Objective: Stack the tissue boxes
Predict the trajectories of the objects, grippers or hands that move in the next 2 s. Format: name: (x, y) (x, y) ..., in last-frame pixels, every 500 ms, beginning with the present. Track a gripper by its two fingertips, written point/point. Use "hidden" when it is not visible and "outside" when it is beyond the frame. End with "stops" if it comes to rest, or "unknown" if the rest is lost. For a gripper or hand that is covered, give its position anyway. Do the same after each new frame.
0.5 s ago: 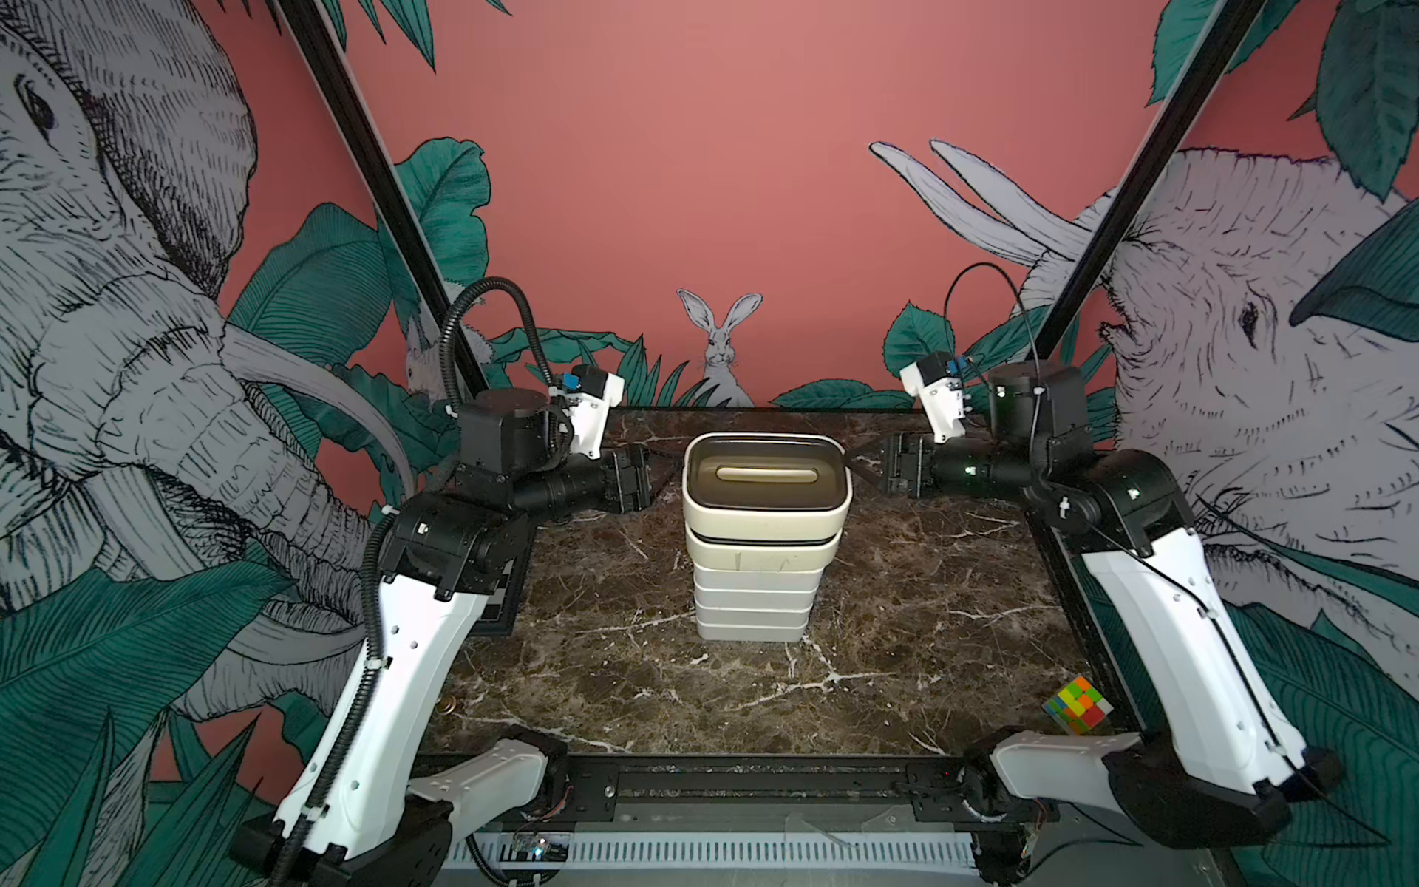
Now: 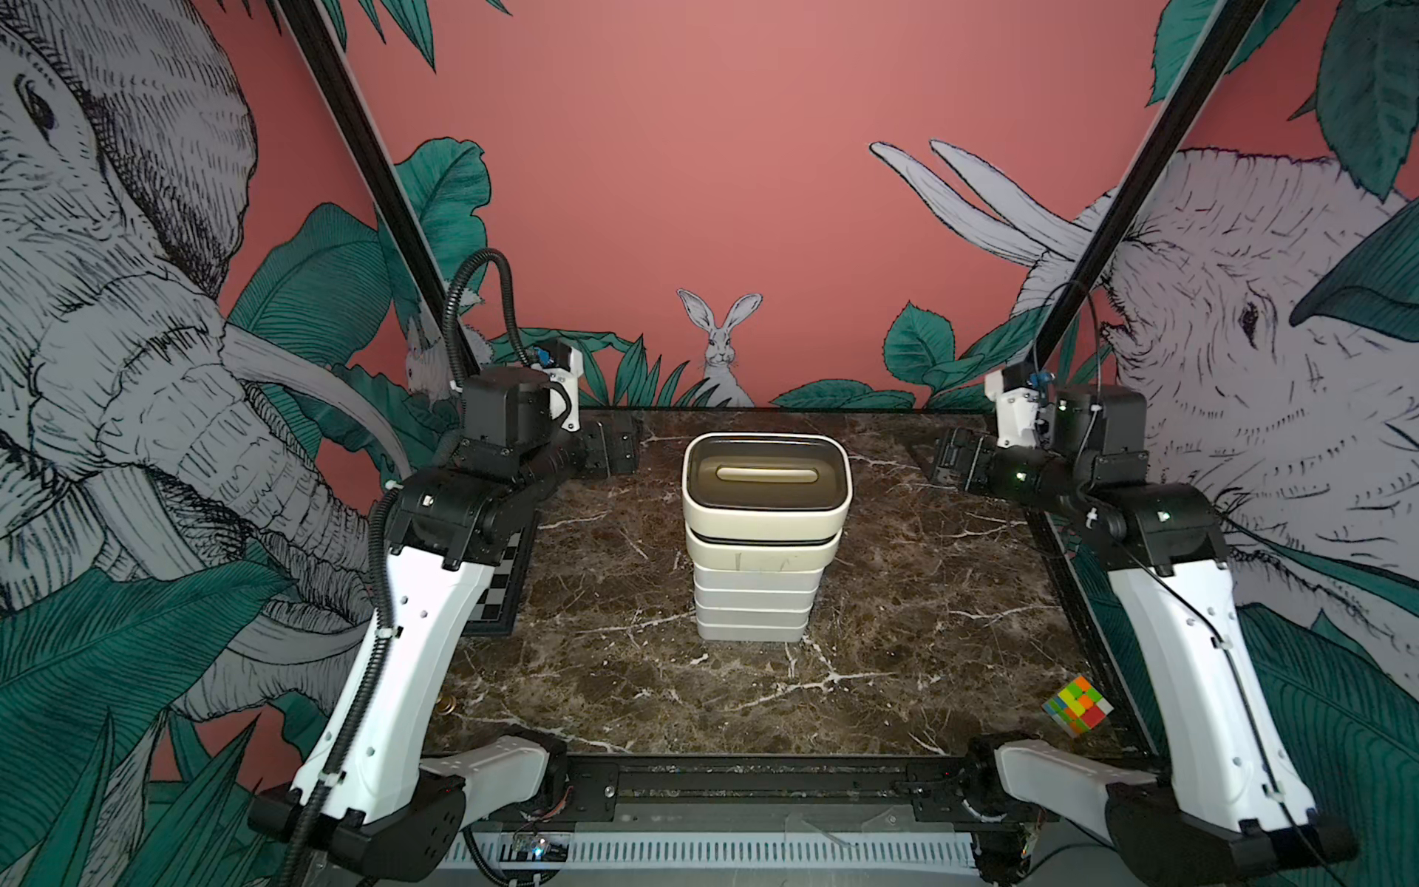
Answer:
robot's left gripper: (572, 427)/(638, 425) (510, 524)/(568, 517) (534, 537)/(587, 537) (554, 523)/(607, 529) (552, 519)/(606, 525)
robot's right gripper: (913, 449)/(960, 458) (952, 522)/(998, 547) (950, 523)/(1000, 539) (923, 537)/(975, 542) (918, 515)/(970, 519)

